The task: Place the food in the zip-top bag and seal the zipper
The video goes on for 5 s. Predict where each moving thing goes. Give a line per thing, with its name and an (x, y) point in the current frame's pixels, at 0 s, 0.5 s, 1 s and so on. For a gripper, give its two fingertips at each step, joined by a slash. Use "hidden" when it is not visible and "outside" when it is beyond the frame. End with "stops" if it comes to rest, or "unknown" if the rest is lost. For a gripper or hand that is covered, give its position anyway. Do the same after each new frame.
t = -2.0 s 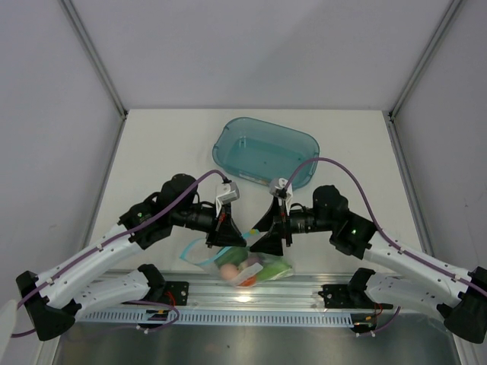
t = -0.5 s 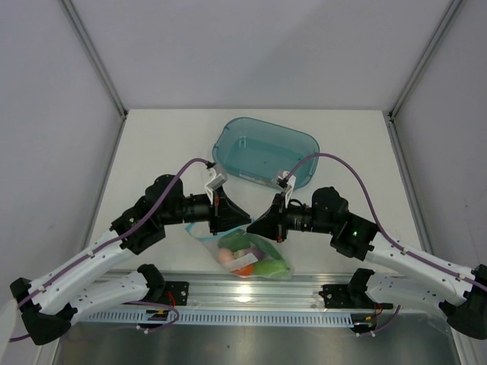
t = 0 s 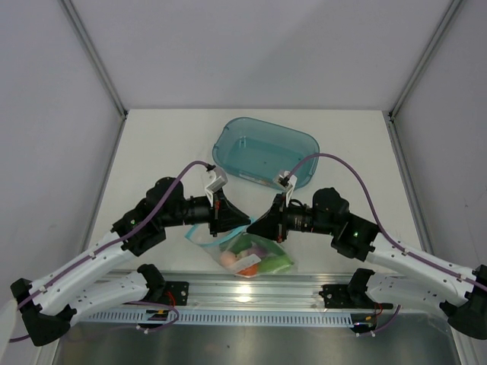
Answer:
clear zip-top bag with food: (242, 250) (256, 249) (243, 252) (243, 252) (249, 249) (250, 250) (250, 251) (250, 252) (250, 252) (250, 251) (253, 248)
robot's left gripper: (250, 220)/(250, 220) (250, 219)/(250, 219) (251, 226)/(251, 226) (251, 227)/(251, 227) (252, 220)/(252, 220) (248, 224)/(248, 224) (248, 230)/(248, 230) (248, 232)/(248, 232) (248, 232)/(248, 232) (248, 232)/(248, 232) (249, 228)/(249, 228)
robot's right gripper: (247, 228)/(247, 228) (251, 223)/(251, 223) (250, 231)/(251, 228) (247, 232)/(247, 232) (252, 221)/(252, 221) (251, 217)/(253, 214) (253, 222)/(254, 216) (254, 231)/(253, 227) (251, 230)/(250, 228) (249, 231)/(249, 231) (255, 216)/(255, 216)

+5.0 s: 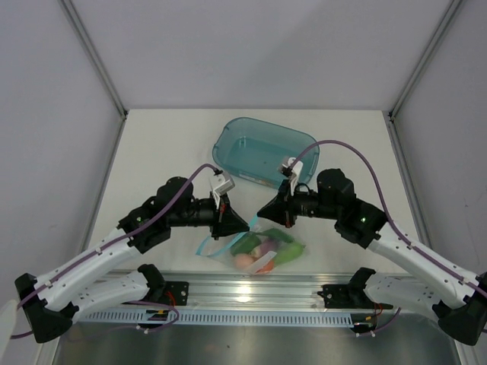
clear zip-top bag with food: (253, 248) (252, 251) (250, 253) (249, 254) (248, 253) (247, 245) (250, 240) (252, 240) (255, 237) (269, 222) (316, 206)
robot's left gripper: (249, 228)/(249, 228) (243, 235)/(243, 235) (243, 236)/(243, 236) (244, 237)/(244, 237) (243, 234)/(243, 234) (240, 231)/(240, 231) (231, 236)/(231, 236) (218, 241)/(218, 241) (213, 243)/(214, 244) (208, 217)/(226, 234) (207, 212)/(224, 230)
robot's right gripper: (258, 212)/(258, 212) (274, 196)/(275, 195) (256, 236)/(255, 225) (250, 235)/(249, 230) (246, 230)/(246, 230) (261, 209)/(261, 209) (276, 202)/(276, 202) (277, 202)/(277, 202) (275, 202)/(275, 202) (296, 191)/(296, 191) (356, 193)/(356, 193)

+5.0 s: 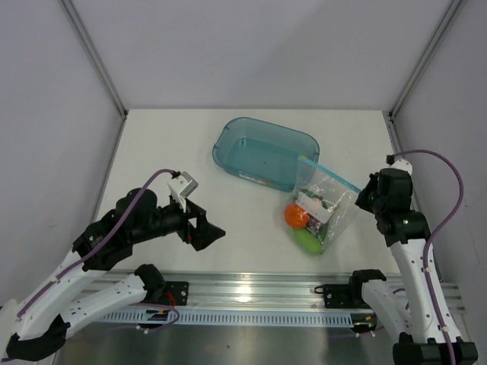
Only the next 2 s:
clear zip-top bag with food: (320, 205) (354, 207) (353, 205) (347, 202) (346, 202)
robot's left gripper: (207, 212)/(225, 231) (210, 220)/(226, 239) (213, 224)/(227, 243) (215, 231)/(230, 245) (216, 236)/(228, 249)
robot's right gripper: (360, 194)/(360, 194) (404, 205)/(404, 205) (387, 177)/(403, 201) (388, 176)/(409, 200) (368, 192)/(389, 214)

